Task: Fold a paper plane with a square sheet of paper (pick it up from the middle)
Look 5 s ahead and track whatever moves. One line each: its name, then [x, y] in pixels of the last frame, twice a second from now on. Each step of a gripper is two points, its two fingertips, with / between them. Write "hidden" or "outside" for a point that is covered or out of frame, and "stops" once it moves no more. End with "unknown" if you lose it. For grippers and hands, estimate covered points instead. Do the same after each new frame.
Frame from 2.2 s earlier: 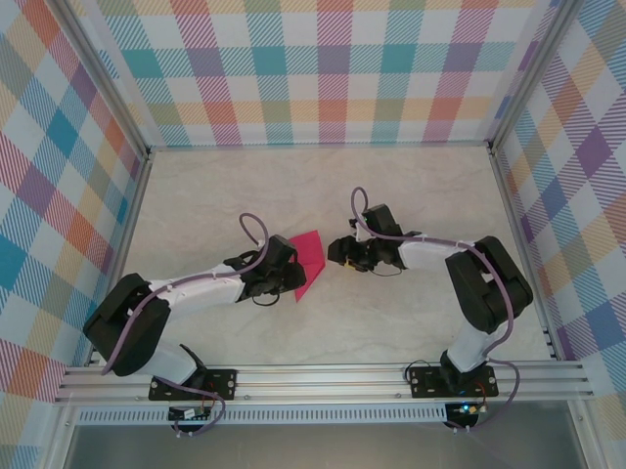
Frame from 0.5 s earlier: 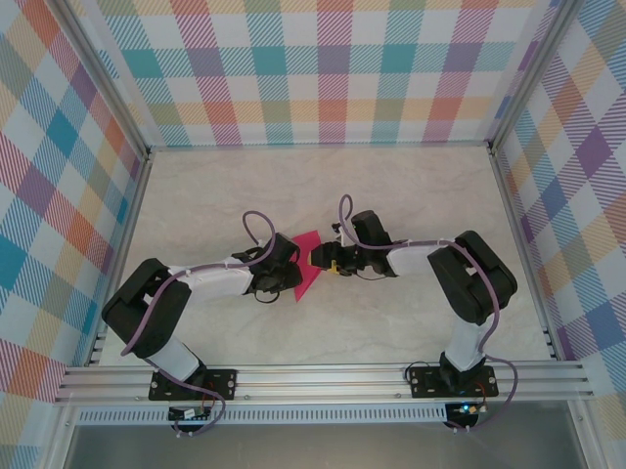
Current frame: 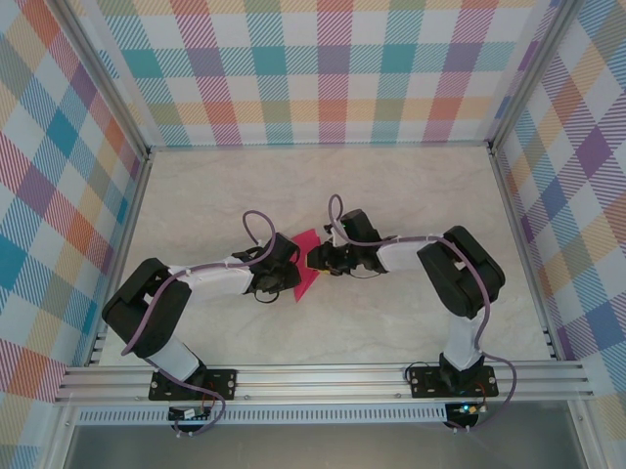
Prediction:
red folded paper: [305, 259] [314, 259] [332, 258] [330, 263] [328, 264] stops
robot's left gripper: [285, 280]/[294, 277] [284, 274]/[297, 270] [288, 275]/[307, 275] [304, 281]/[320, 290] [310, 278]/[322, 287] [313, 282]/[320, 288] [313, 284]/[316, 286] stops
robot's right gripper: [305, 265]/[312, 268] [318, 268]/[318, 268] [330, 265]/[330, 265] [328, 272]/[328, 272] [326, 272]/[326, 272] [324, 272]/[327, 274] [329, 256]/[343, 266] [328, 262]/[339, 266] [324, 271]/[334, 275] [320, 270]/[329, 273] [318, 268]/[327, 271]

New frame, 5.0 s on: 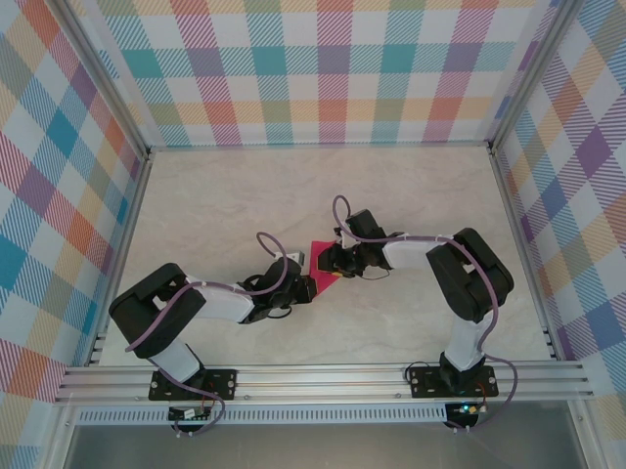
robot's left gripper: [312, 285]/[314, 285] [306, 284]/[314, 283] [294, 275]/[305, 272] [304, 278]/[309, 277] [309, 285]/[312, 284] [308, 285]/[311, 285] [308, 286]/[311, 286] [311, 288]/[316, 286] [311, 291]/[316, 290] [309, 293]/[313, 292] [308, 295]/[312, 294]

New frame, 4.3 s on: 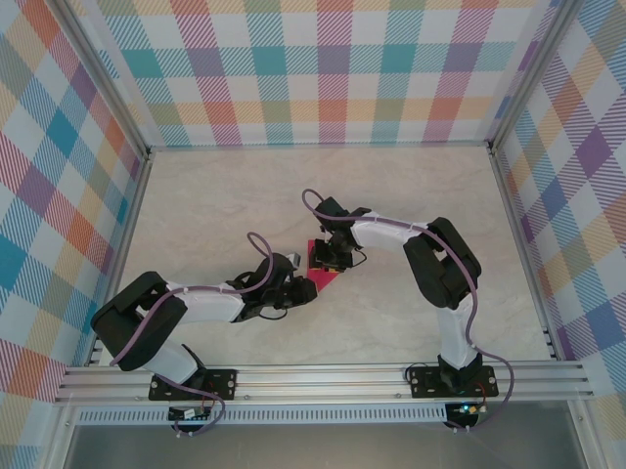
robot's left gripper: [311, 292]/[316, 291] [308, 294]/[312, 293] [308, 294]/[314, 293] [306, 284]/[312, 283] [295, 275]/[299, 274] [311, 278]/[314, 277] [312, 283]/[315, 282] stops
robot's right gripper: [316, 269]/[328, 270] [316, 269]/[328, 271] [316, 269]/[328, 271] [316, 269]/[328, 271] [317, 269]/[328, 270] [315, 269]/[328, 271] [316, 269]/[328, 271] [314, 267]/[327, 269] [323, 263]/[325, 263] [315, 273]/[315, 273] [314, 272]/[314, 272]

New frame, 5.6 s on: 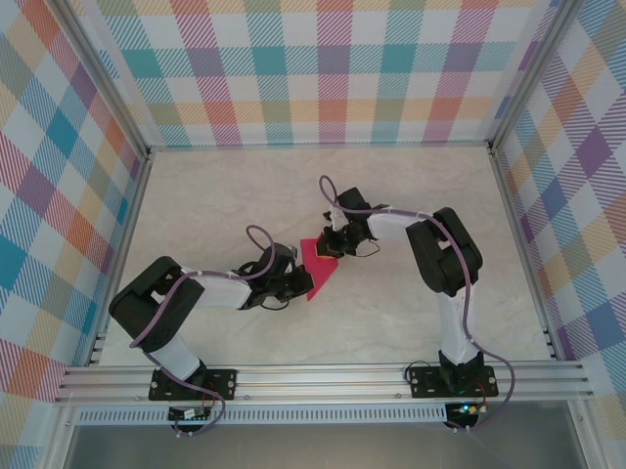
robot's left gripper: [312, 285]/[312, 285] [312, 285]/[312, 285] [306, 284]/[310, 283] [301, 273]/[302, 273] [308, 280]/[308, 280] [310, 290]/[311, 290] [311, 296]/[312, 295] [311, 305]/[312, 305] [299, 311]/[302, 311] [289, 285]/[297, 282] [290, 277]/[299, 271]
robot's right gripper: [318, 254]/[319, 254] [325, 236]/[326, 236] [340, 222]/[343, 223] [315, 258]/[318, 258] [309, 271]/[311, 272] [309, 271]/[311, 271] [309, 271]/[311, 272] [309, 272]/[311, 272] [307, 268]/[312, 269] [306, 251]/[320, 253] [308, 262]/[314, 263]

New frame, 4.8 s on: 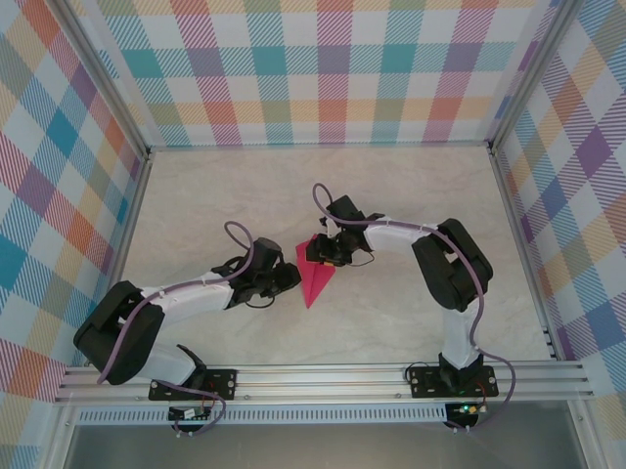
red folded paper: [314, 269] [314, 266] [314, 249] [313, 232] [313, 230] [313, 233] [314, 232] [288, 235] [267, 248] [274, 261] [287, 265]
robot's left gripper: [288, 281]/[297, 277] [285, 275]/[297, 264] [290, 259]/[302, 243] [301, 248]/[308, 237] [303, 241]/[306, 235] [303, 241]/[305, 236] [305, 238]/[305, 237] [294, 246]/[294, 245] [260, 253]/[261, 253] [277, 263]/[278, 263] [297, 268]/[308, 271]
robot's right gripper: [308, 260]/[319, 262] [308, 255]/[309, 256] [313, 219]/[314, 219] [311, 219]/[312, 219] [311, 223]/[312, 224] [311, 223]/[312, 224] [311, 225]/[312, 227] [323, 224]/[336, 231] [349, 236]/[375, 245] [371, 238]/[398, 252] [381, 242]/[408, 258]

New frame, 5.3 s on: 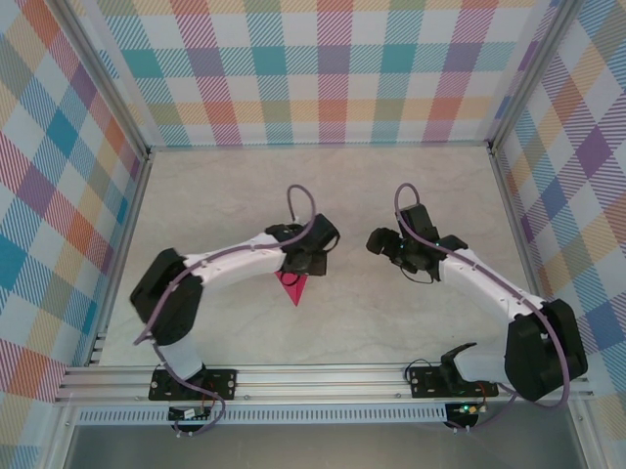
robot's left gripper: [297, 263]/[317, 264] [247, 266]/[271, 255] [243, 280]/[265, 264] [262, 278]/[278, 264] [274, 274]/[286, 263] [278, 274]/[289, 265] [283, 268]/[287, 264] [280, 267]/[280, 267] [277, 267]/[277, 267] [280, 259]/[280, 259] [277, 270]/[277, 270]
robot's right gripper: [373, 244]/[397, 256] [298, 263]/[314, 262] [287, 276]/[296, 275] [294, 273]/[301, 273] [299, 275]/[305, 275] [299, 274]/[305, 275] [300, 274]/[305, 274] [305, 266]/[320, 266] [316, 265]/[343, 258] [318, 267]/[345, 254] [303, 285]/[320, 264]

